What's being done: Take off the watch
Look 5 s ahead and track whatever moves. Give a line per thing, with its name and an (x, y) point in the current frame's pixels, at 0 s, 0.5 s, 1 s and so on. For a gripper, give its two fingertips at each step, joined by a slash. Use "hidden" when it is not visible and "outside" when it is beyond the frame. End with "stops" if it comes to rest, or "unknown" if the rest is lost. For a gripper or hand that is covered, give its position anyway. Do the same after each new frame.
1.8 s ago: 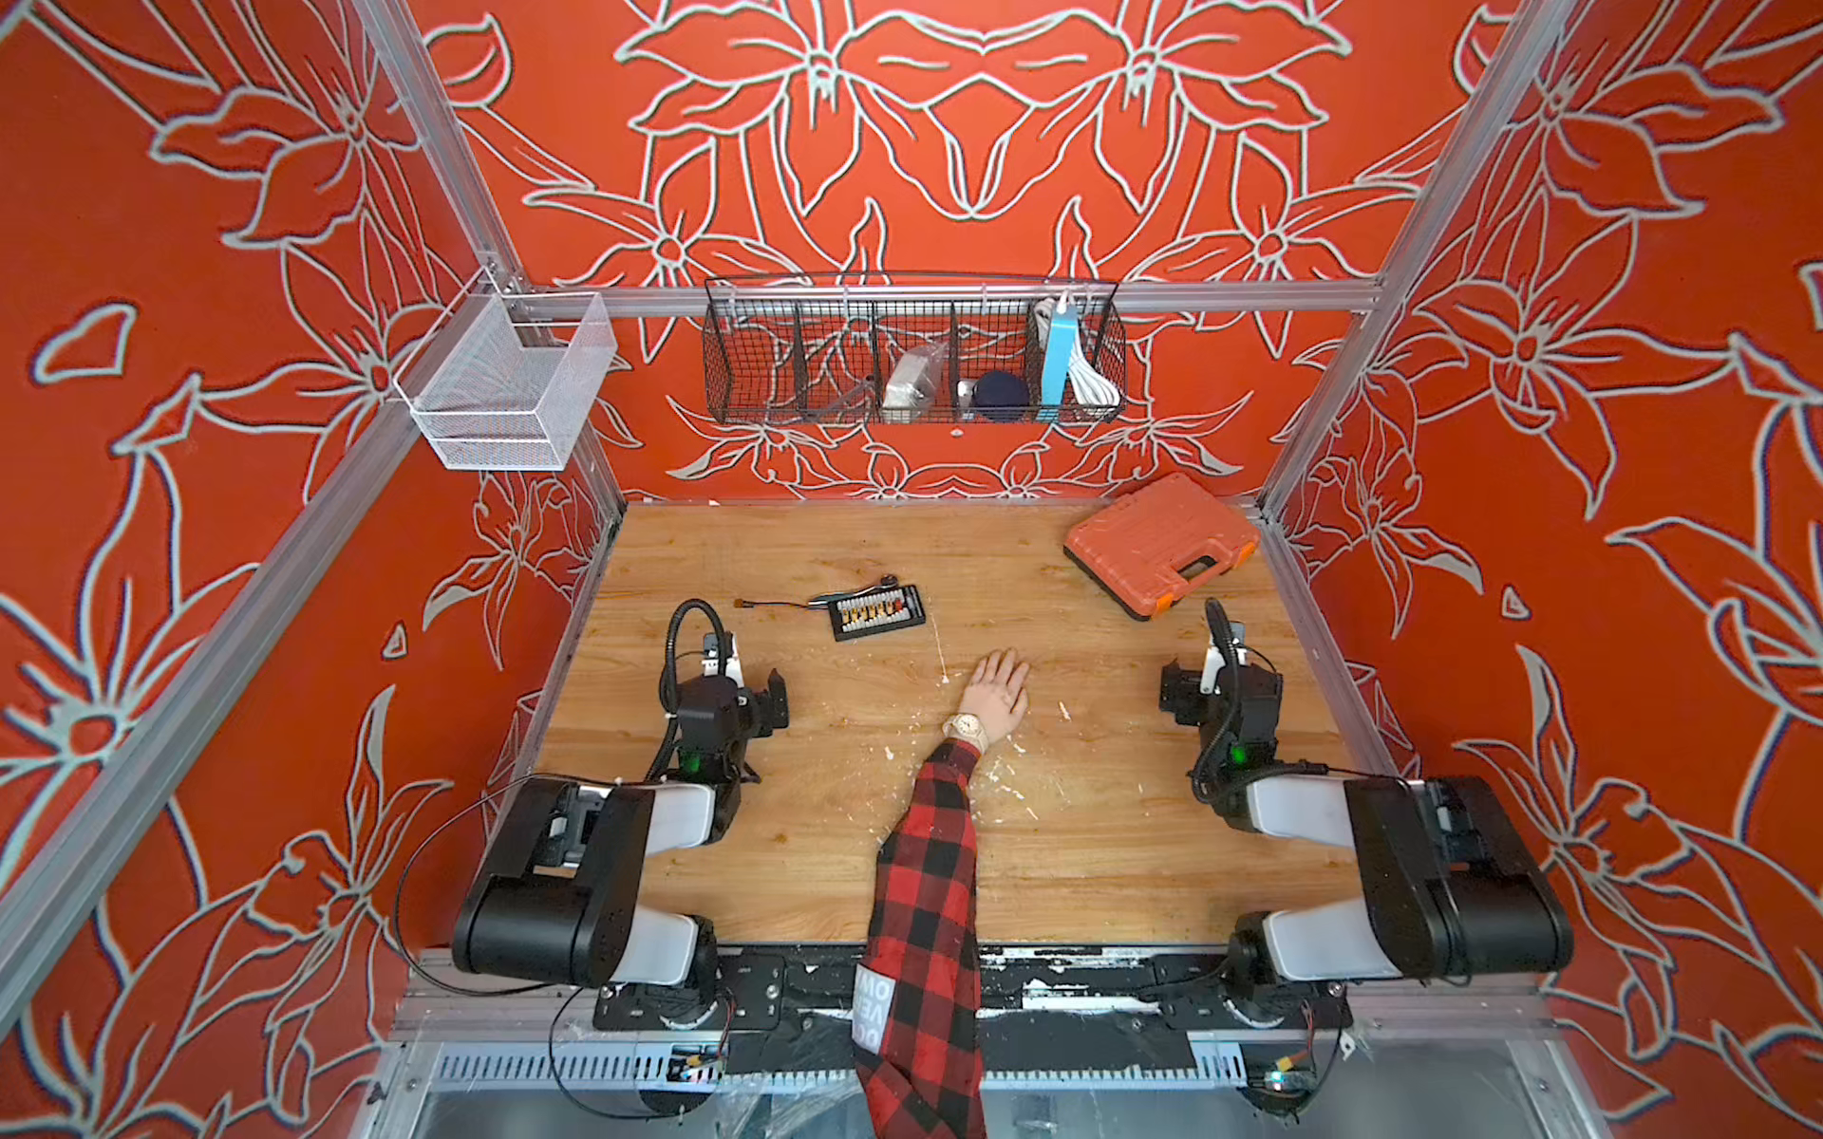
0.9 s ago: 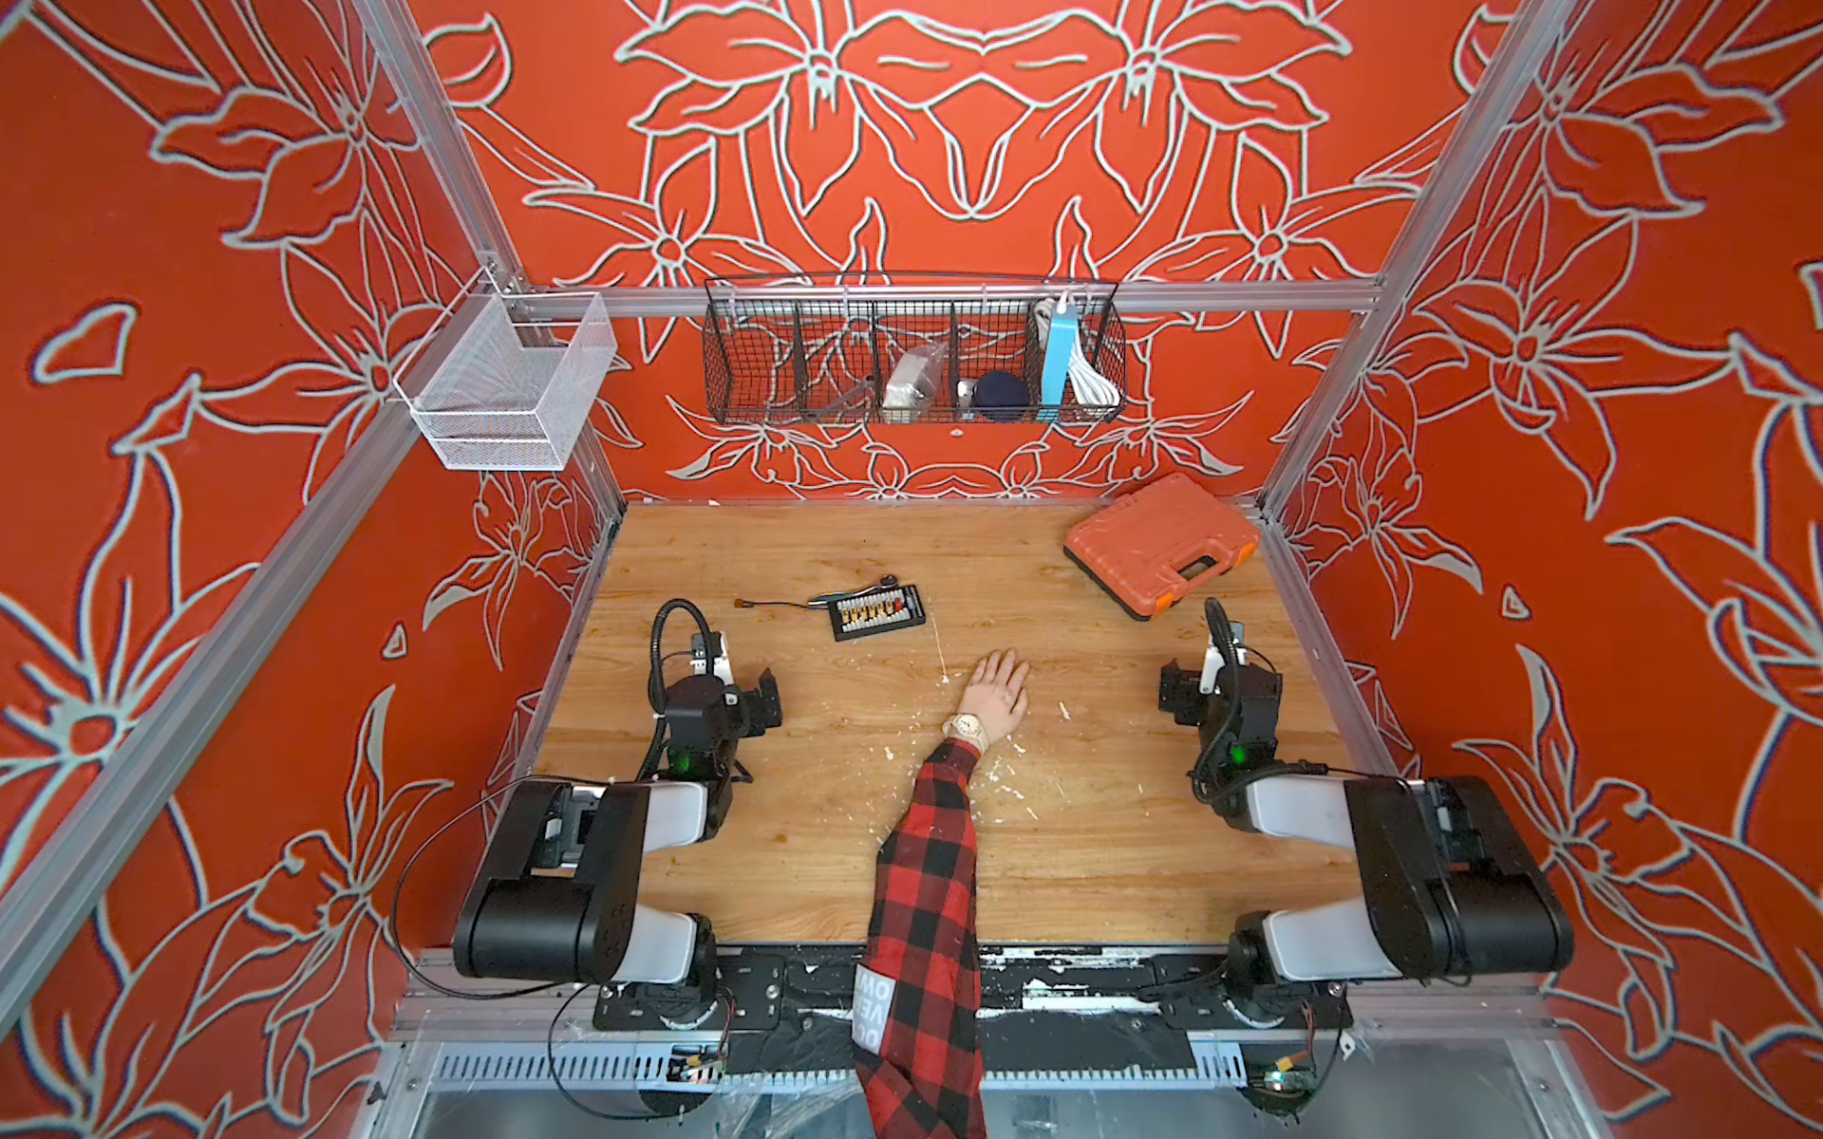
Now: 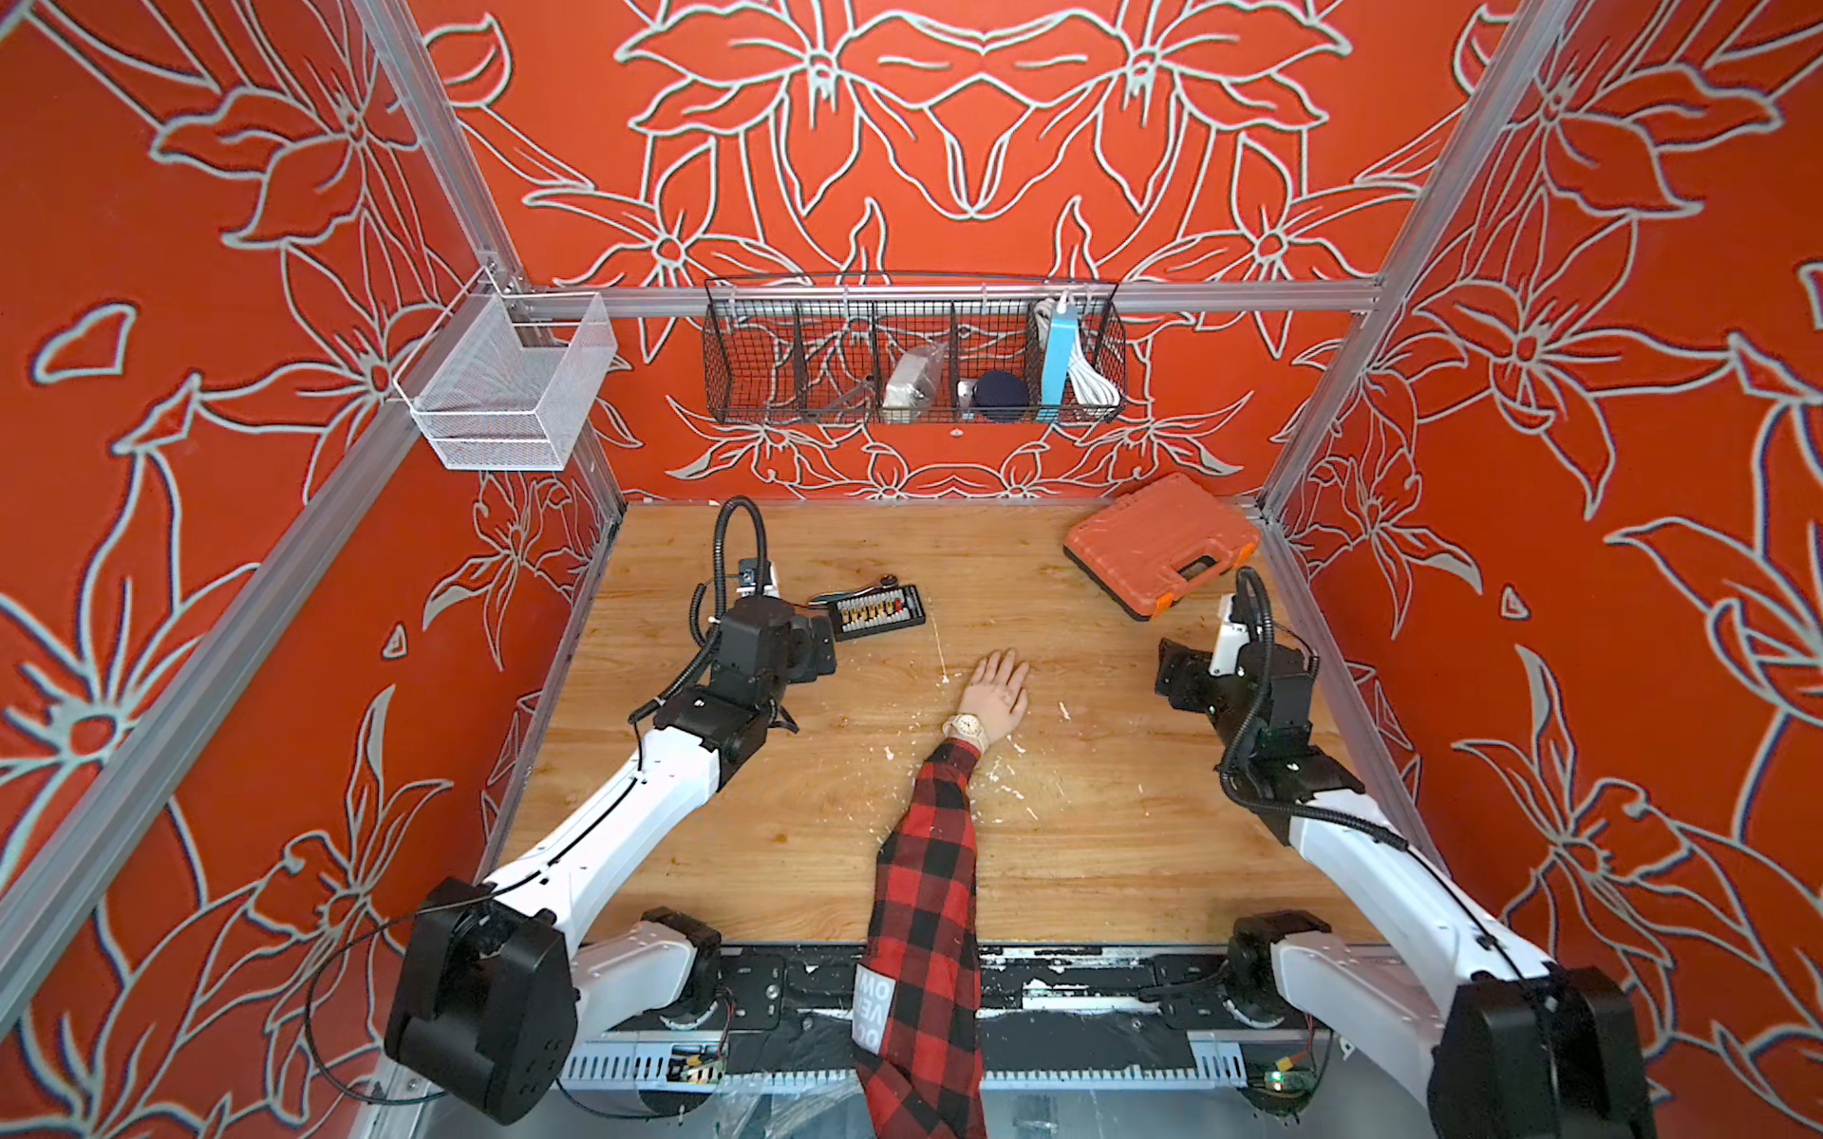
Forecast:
cream wristwatch: (966, 729) (966, 729) (966, 729) hidden hidden hidden (1008, 738) (1005, 741) (999, 730) (1001, 721) (1000, 712)
robot's left gripper: (747, 627)/(818, 620) (862, 692)/(921, 707) (929, 735)/(977, 757) (936, 738)/(979, 763) (942, 744)/(973, 763) (950, 751)/(975, 765) (977, 752)/(999, 756) (994, 778)/(1012, 775) (983, 754)/(999, 749) stops
robot's right gripper: (1163, 641)/(1221, 650) (1103, 662)/(1144, 659) (1101, 675)/(1142, 672) (1099, 679)/(1139, 677) (1099, 685)/(1139, 684) (1088, 690)/(1126, 688) (1078, 684)/(1112, 680) (1072, 693)/(1104, 687) (1037, 692)/(1074, 697) (1003, 686)/(1038, 706) (1003, 671)/(1015, 678)

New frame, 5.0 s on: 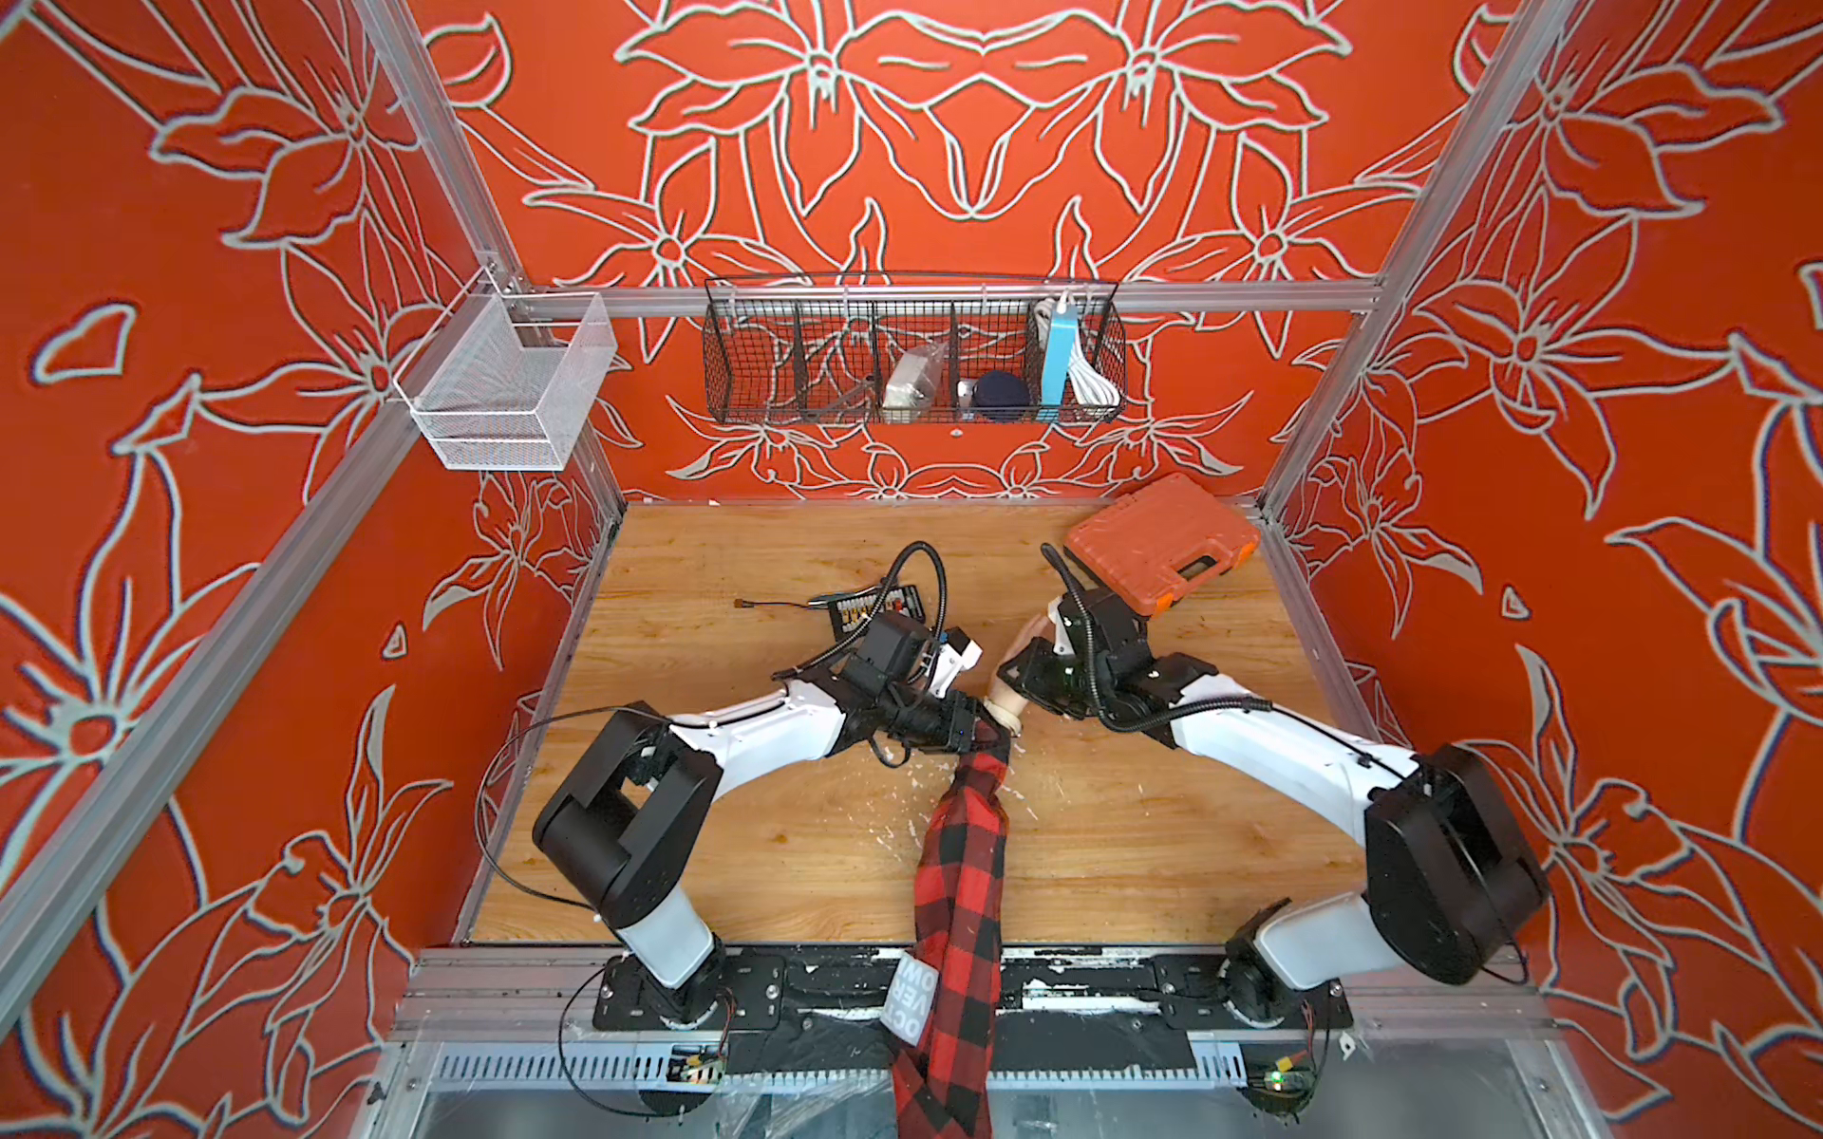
cream wristwatch: (1000, 712) (1045, 726) (1024, 729) (1003, 731) stops
mannequin arm in plaid sleeve: (963, 900) (1014, 894) (1005, 895) stops
robot's left gripper: (985, 740)/(1007, 740) (934, 684)/(972, 694) (859, 664)/(906, 676) (846, 672)/(895, 686) (881, 687)/(921, 694) (949, 708)/(979, 713) (910, 673)/(942, 678) (879, 669)/(911, 677) stops
robot's right gripper: (1003, 671)/(1015, 678) (1033, 681)/(1051, 681) (1010, 695)/(1027, 689) (963, 684)/(998, 672) (1007, 652)/(1040, 651) (1027, 707)/(1048, 701) (1032, 715)/(1040, 698) (1016, 727)/(1017, 706) (1005, 745)/(1005, 725) stops

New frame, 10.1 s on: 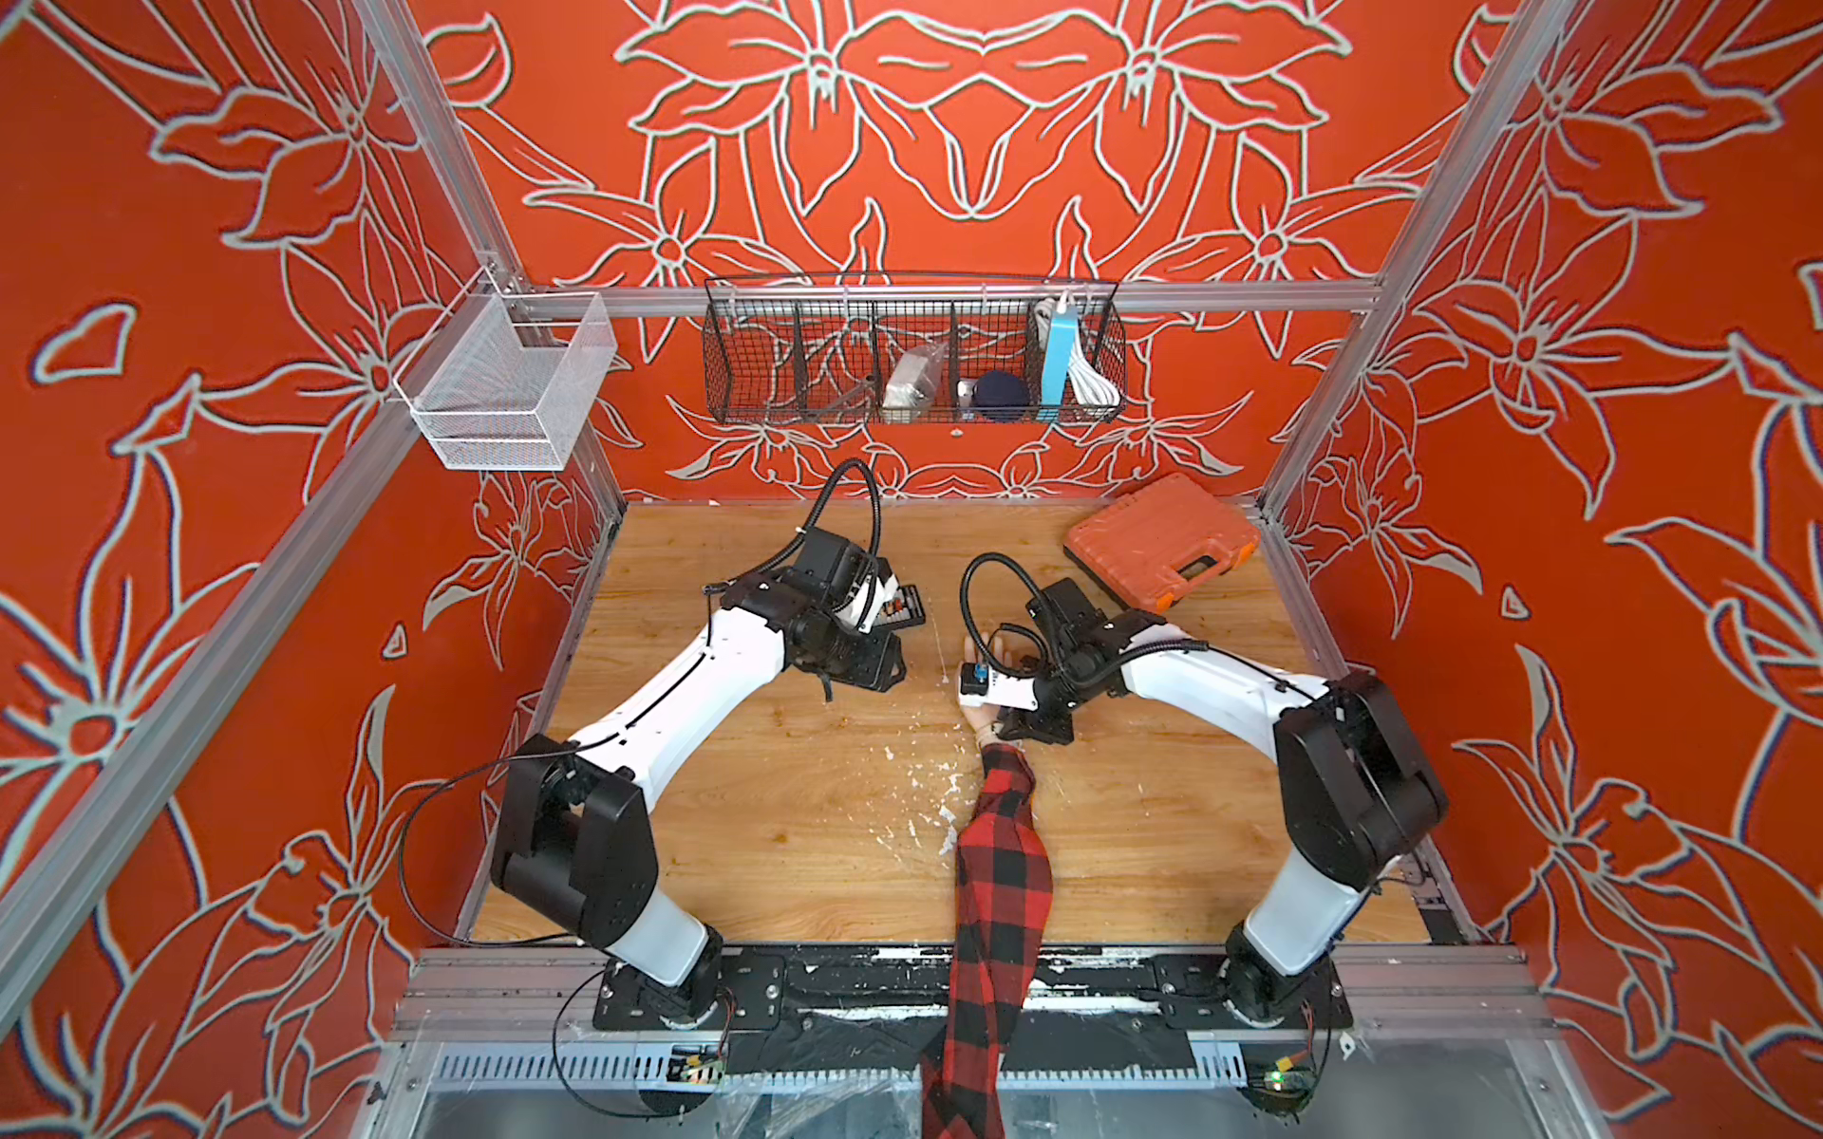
robot's left gripper: (870, 667)/(903, 673) (870, 666)/(903, 673) (870, 666)/(903, 673) (885, 672)/(917, 679) (958, 705)/(981, 709) (975, 719)/(996, 722) (986, 718)/(1002, 743) (996, 720)/(1004, 749) (1001, 717)/(1007, 741) (998, 730)/(1001, 751) (984, 728)/(987, 751)
robot's right gripper: (1001, 738)/(1000, 721) (998, 735)/(997, 728) (995, 731)/(995, 730) (988, 684)/(989, 684) (1030, 704)/(1043, 703) (1008, 716)/(1024, 721) (1054, 704)/(1070, 712) stops

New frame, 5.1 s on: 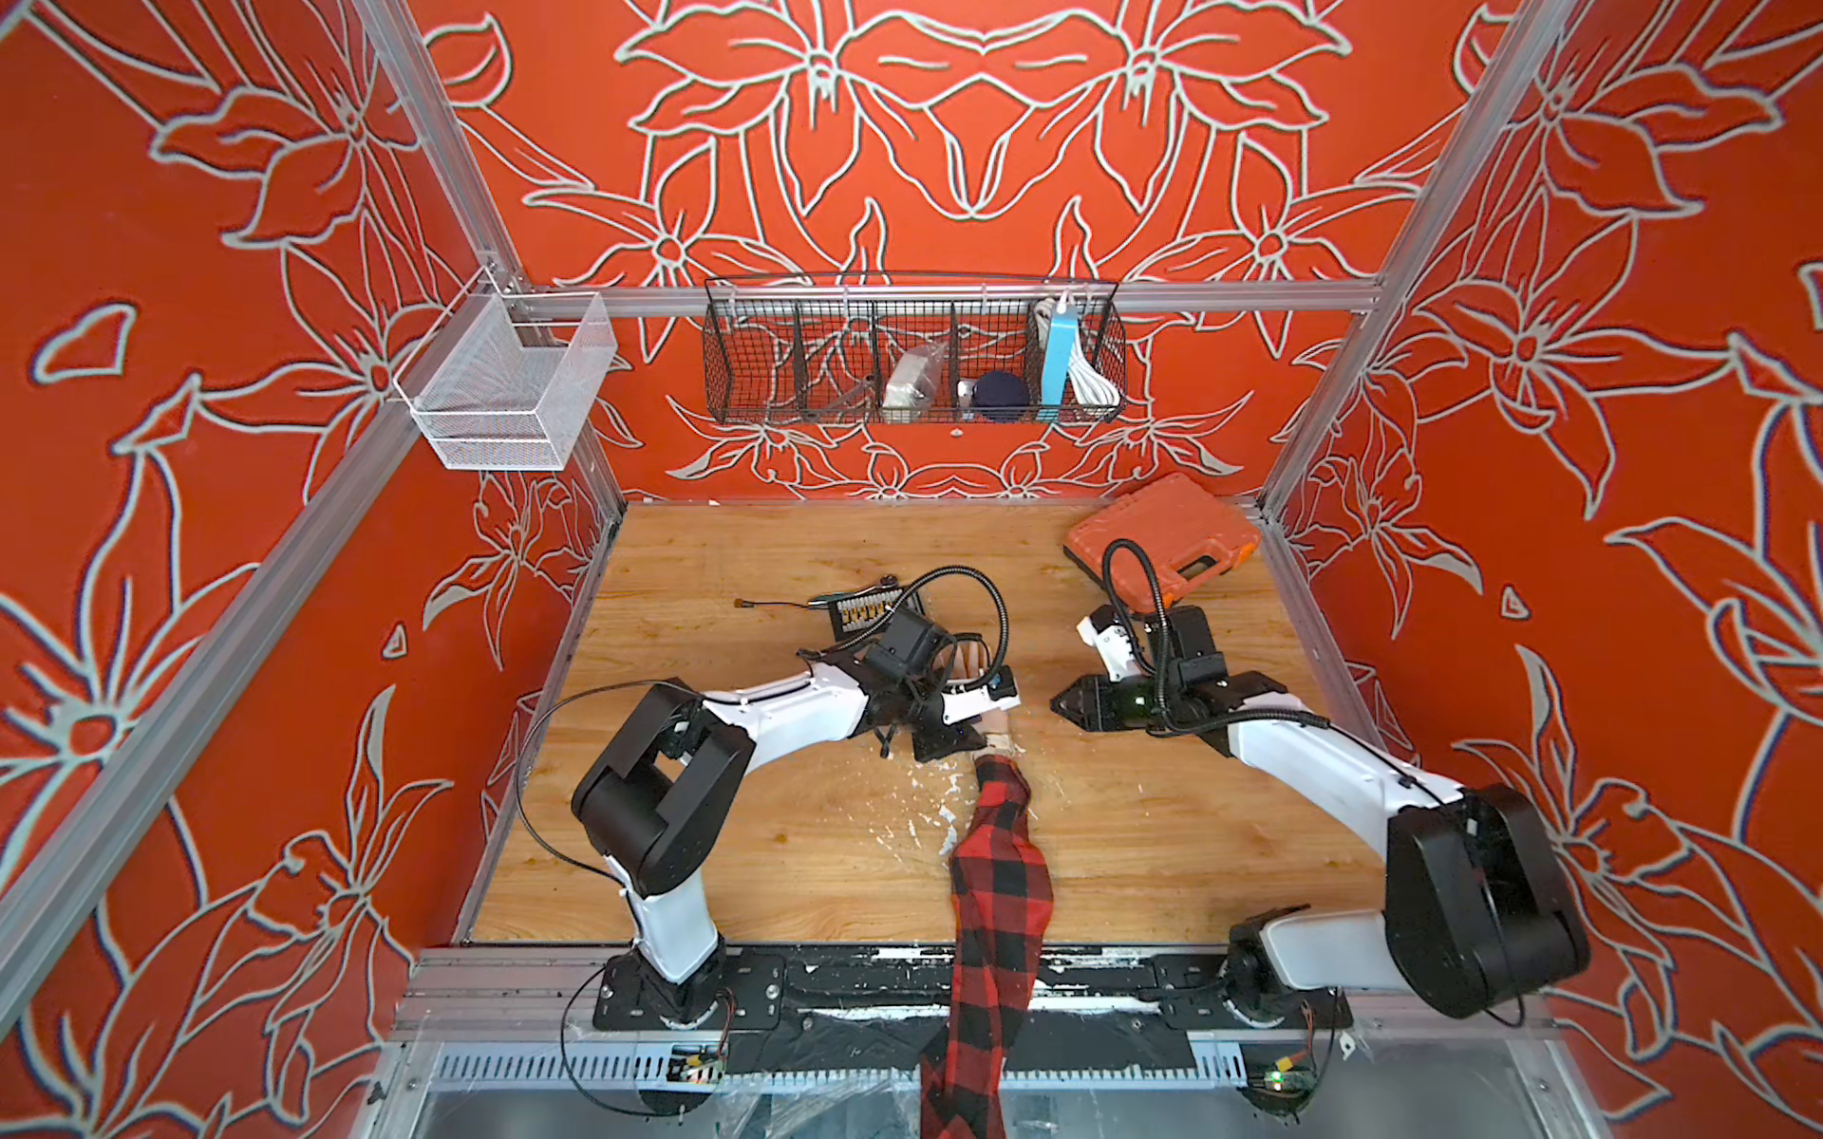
robot's right gripper: (1052, 705)/(1067, 704) (1047, 710)/(1062, 708) (1038, 713)/(1055, 699) (1027, 727)/(1040, 713) (1018, 739)/(1027, 731) (1005, 742)/(1016, 732) stops

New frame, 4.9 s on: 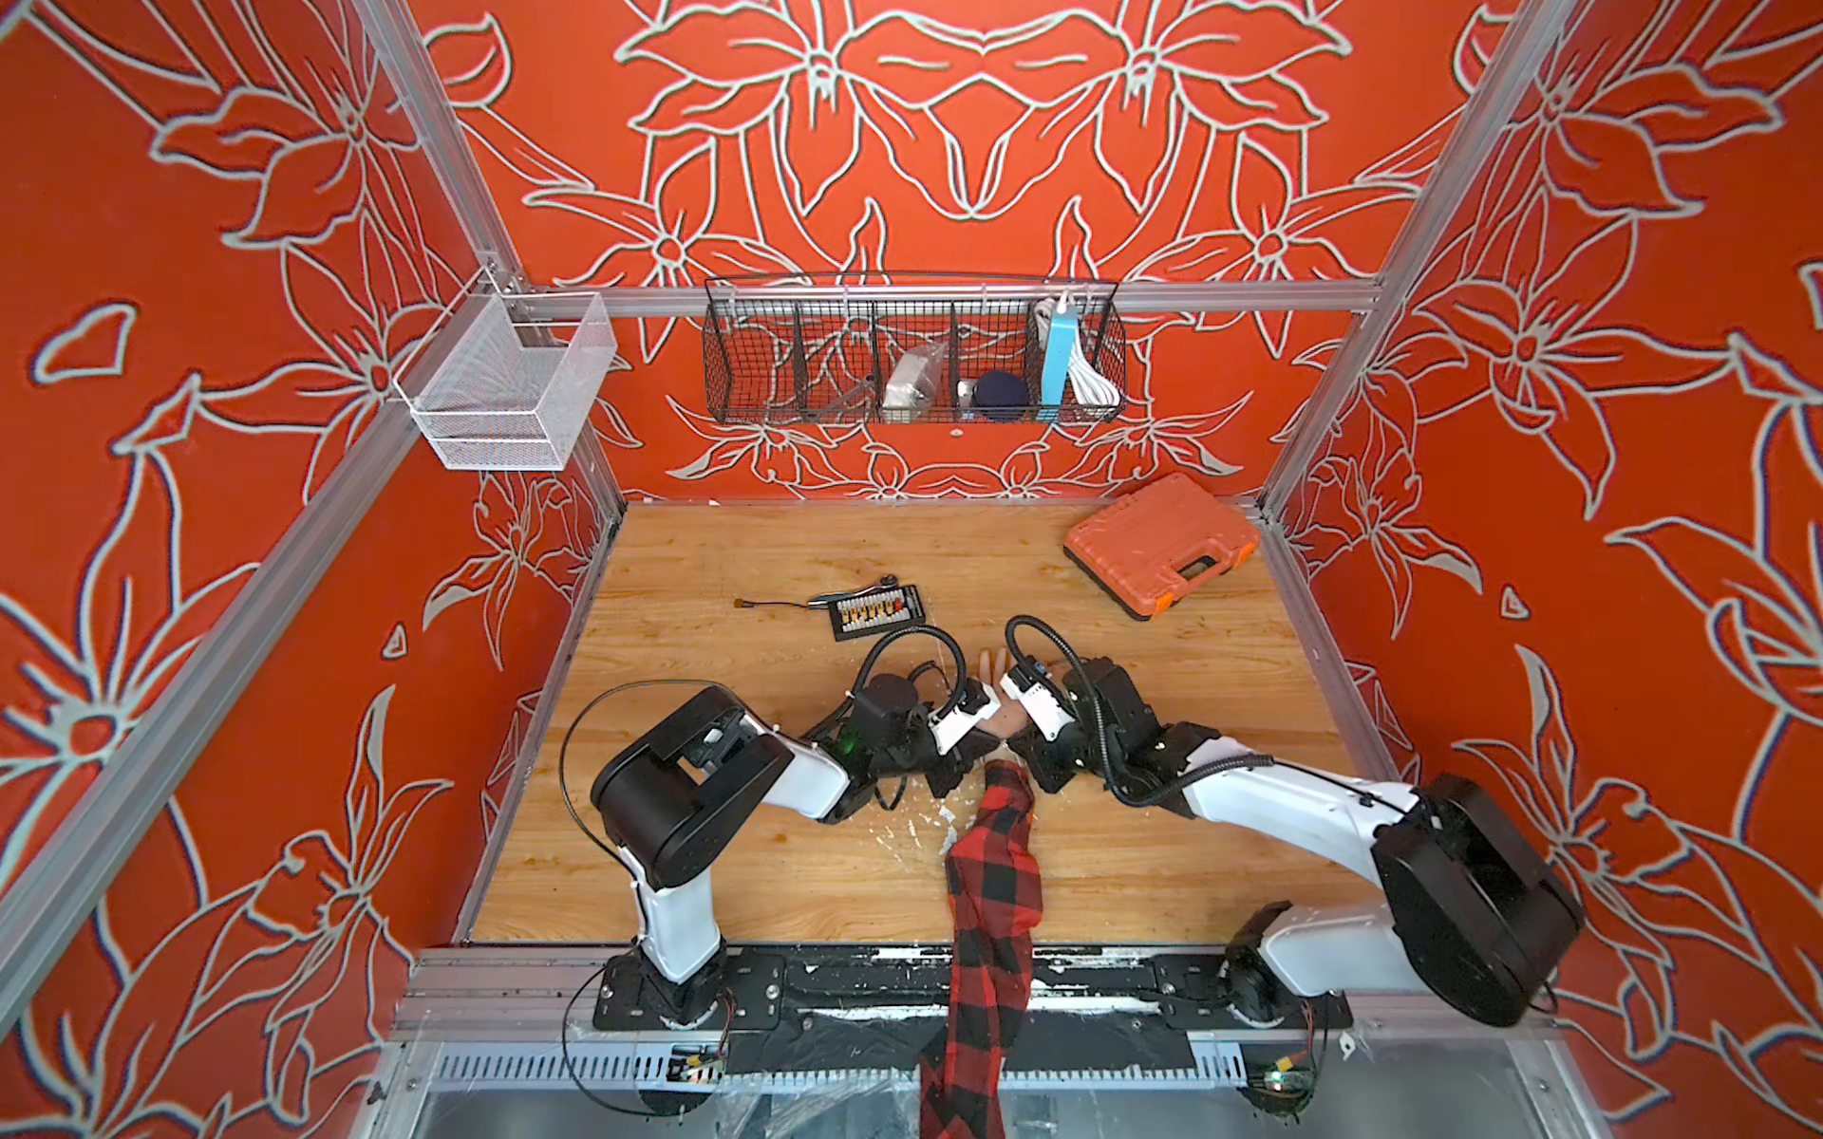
robot's right gripper: (1011, 745)/(1016, 741) (1000, 723)/(1000, 723) (1010, 717)/(1010, 716) (1004, 715)/(1005, 715) (1020, 689)/(1042, 678) (1018, 738)/(1044, 749) (1018, 745)/(1032, 754) (1020, 730)/(1021, 730) (1014, 713)/(1015, 713) (998, 707)/(1016, 715) (991, 701)/(1008, 710)

